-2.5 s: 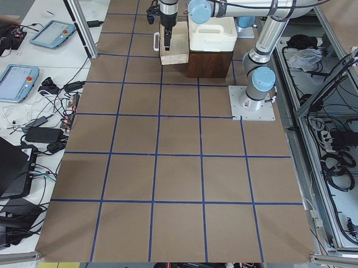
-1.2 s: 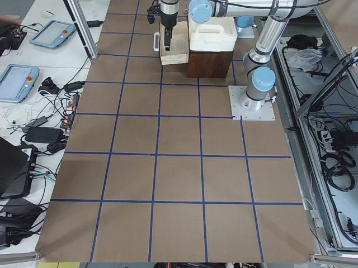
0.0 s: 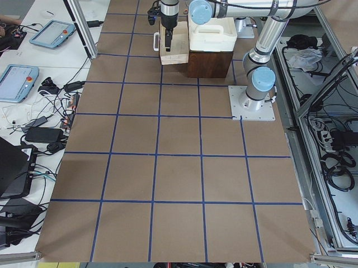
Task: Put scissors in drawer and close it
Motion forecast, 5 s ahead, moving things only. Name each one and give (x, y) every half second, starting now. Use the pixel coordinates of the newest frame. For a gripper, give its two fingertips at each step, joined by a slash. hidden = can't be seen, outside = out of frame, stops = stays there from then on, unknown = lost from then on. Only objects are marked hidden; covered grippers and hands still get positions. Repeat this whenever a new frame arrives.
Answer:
orange-handled scissors: (186, 11) (186, 11) (186, 11) (186, 11) (186, 11) (186, 11) (186, 11) (186, 11) (185, 6) (183, 1) hidden

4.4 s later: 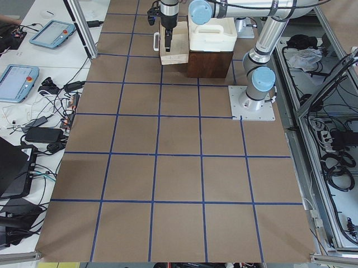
orange-handled scissors: (183, 1) hidden hidden hidden hidden hidden (173, 45) stops
right gripper: outside outside outside outside (168, 29)/(171, 29) (170, 35)/(173, 35) (171, 42)/(176, 42) outside outside outside outside

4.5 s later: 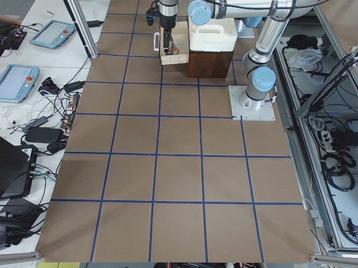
left gripper: (166, 52)/(166, 49) (164, 53)/(164, 49) (161, 54)/(161, 50) (159, 54)/(159, 51) (157, 54)/(157, 50) (151, 52)/(151, 49) (146, 50)/(146, 47) (146, 54)/(146, 51) (149, 56)/(149, 53) (152, 56)/(152, 53) (154, 55)/(154, 52)

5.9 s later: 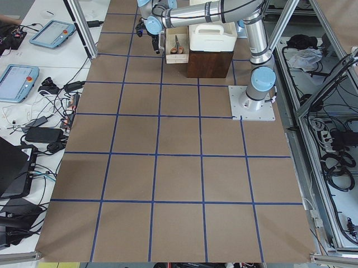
orange-handled scissors: (177, 46) (177, 46) (177, 46) (178, 46) (179, 46) (182, 46) (184, 46) (185, 46) (186, 46) stops
wooden drawer with white handle: (178, 42) (178, 42) (179, 42) (180, 42) (181, 42) (183, 42) (185, 42) (187, 42) (188, 42) stops
left gripper: (158, 54)/(158, 51) (158, 53)/(158, 51) (158, 53)/(158, 50) (161, 53)/(161, 50) (163, 53)/(163, 50) (166, 53)/(165, 50) (168, 54)/(168, 51) (169, 54)/(169, 51) (170, 53)/(170, 51) (172, 53)/(171, 50) (173, 52)/(172, 49)

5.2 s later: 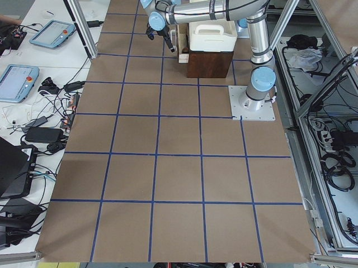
wooden drawer with white handle: (191, 42) (193, 42) (195, 42) (196, 42) (198, 42) stops
left gripper: (173, 51)/(173, 49) (176, 52)/(175, 49) (178, 52)/(178, 49) (180, 52)/(180, 50) (182, 52)/(181, 50) (183, 52)/(183, 50) (183, 51)/(182, 49) (180, 50)/(180, 48) (178, 49)/(177, 47) (164, 48)/(163, 45) (148, 46)/(148, 44)

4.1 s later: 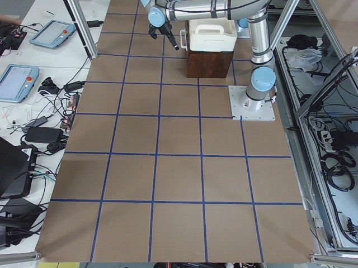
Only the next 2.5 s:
left gripper: (177, 49)/(177, 47) (160, 47)/(159, 45) (149, 47)/(148, 44) (151, 47)/(151, 44) (155, 48)/(155, 45) (161, 50)/(161, 46)

